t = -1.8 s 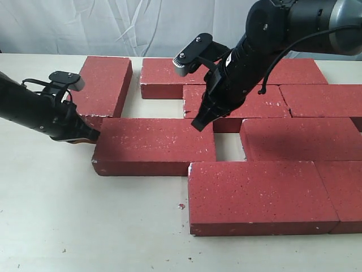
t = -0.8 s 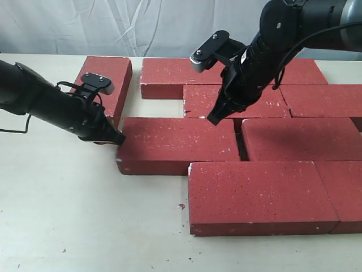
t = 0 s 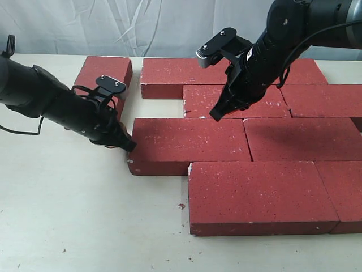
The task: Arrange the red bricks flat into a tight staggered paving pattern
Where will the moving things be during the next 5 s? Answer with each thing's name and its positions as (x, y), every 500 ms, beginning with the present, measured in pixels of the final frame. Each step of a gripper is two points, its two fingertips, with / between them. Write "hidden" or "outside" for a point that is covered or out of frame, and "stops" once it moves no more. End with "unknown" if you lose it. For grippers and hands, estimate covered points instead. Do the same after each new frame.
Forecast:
red brick: (98, 92) (98, 92) (98, 92) (98, 92) (98, 92) (99, 92) (101, 96) (103, 97) stops
robot's left gripper: (134, 146)/(134, 146) (118, 148)/(118, 148) (84, 52)/(84, 52) (87, 30)/(88, 30) (108, 37)/(108, 37) (110, 52)/(110, 52) (102, 57)/(102, 57) (59, 49)/(59, 49) (110, 59)/(111, 60) (98, 59)/(98, 59) (101, 54)/(101, 54)
robot's right gripper: (226, 110)/(226, 110) (225, 110)/(225, 110) (218, 105)/(218, 105) (214, 105)/(214, 105) stops

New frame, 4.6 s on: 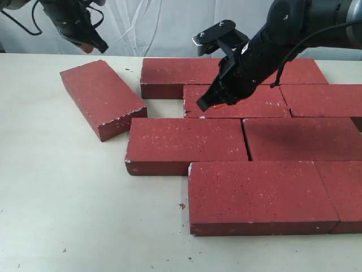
red brick: (103, 97) (104, 97) (105, 97) (106, 97) (106, 97) (106, 97) (106, 97) (106, 97) (104, 97) (96, 98) (85, 97)
robot's left gripper: (91, 49)/(91, 49) (101, 55)/(101, 55) (74, 71)/(75, 71) (31, 49)/(31, 49) (34, 64)/(34, 64) (19, 53)/(19, 53) (42, 64)/(42, 64) (54, 68)/(54, 68) (59, 76)/(59, 76) (48, 80)/(48, 80) (41, 92)/(41, 92)
robot's right gripper: (213, 103)/(213, 103) (212, 103)/(212, 103) (212, 102)/(212, 102) (207, 100)/(207, 100) (191, 105)/(191, 105) (169, 91)/(169, 91) (162, 103)/(162, 103) (155, 108)/(155, 108) (151, 106)/(151, 106) (138, 103)/(138, 103) (134, 97)/(134, 97)

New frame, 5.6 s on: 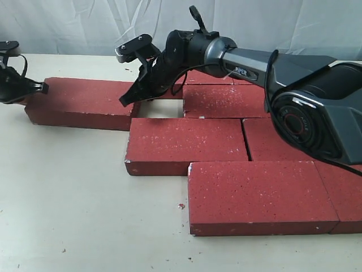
red brick: (83, 103) (84, 107) (101, 106) (115, 107) (117, 108) (128, 107) stops
robot's left gripper: (36, 104)/(37, 104) (23, 107)/(23, 107) (52, 97)/(52, 97) (64, 101)/(64, 101) (54, 101)/(54, 101) (78, 107)/(78, 107) (83, 106)/(84, 106) (81, 105)/(81, 105) (73, 98)/(73, 98) (79, 53)/(79, 53) (41, 64)/(41, 64)
robot's right gripper: (137, 98)/(137, 98) (159, 99)/(159, 99) (191, 93)/(191, 93) (229, 90)/(229, 90) (242, 76)/(242, 76) (242, 75)/(242, 75) (241, 74)/(241, 74) (241, 73)/(241, 73) (241, 73)/(241, 73) (231, 74)/(231, 74) (286, 61)/(286, 61)

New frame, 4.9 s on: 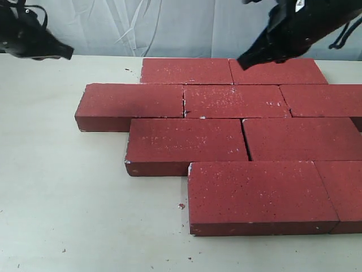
robot's left gripper: (61, 54)/(61, 54) outside outside outside outside outside outside outside outside outside outside
robot's right gripper: (263, 57)/(263, 57) outside outside outside outside outside stops

